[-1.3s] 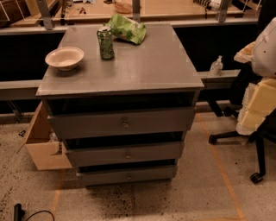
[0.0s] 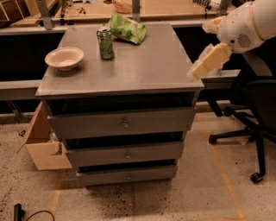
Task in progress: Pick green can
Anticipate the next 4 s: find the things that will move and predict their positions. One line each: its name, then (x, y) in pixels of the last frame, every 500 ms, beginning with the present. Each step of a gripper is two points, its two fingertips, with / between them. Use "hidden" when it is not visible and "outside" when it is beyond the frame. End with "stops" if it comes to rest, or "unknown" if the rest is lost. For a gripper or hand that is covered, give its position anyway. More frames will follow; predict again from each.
robot gripper: (189, 77)/(203, 27) (161, 62)/(180, 24) (150, 57)/(170, 24) (141, 54)/(164, 23) (130, 52)/(152, 24) (116, 53)/(137, 30) (103, 52)/(123, 32) (100, 48)/(111, 34) (97, 44)/(106, 34)

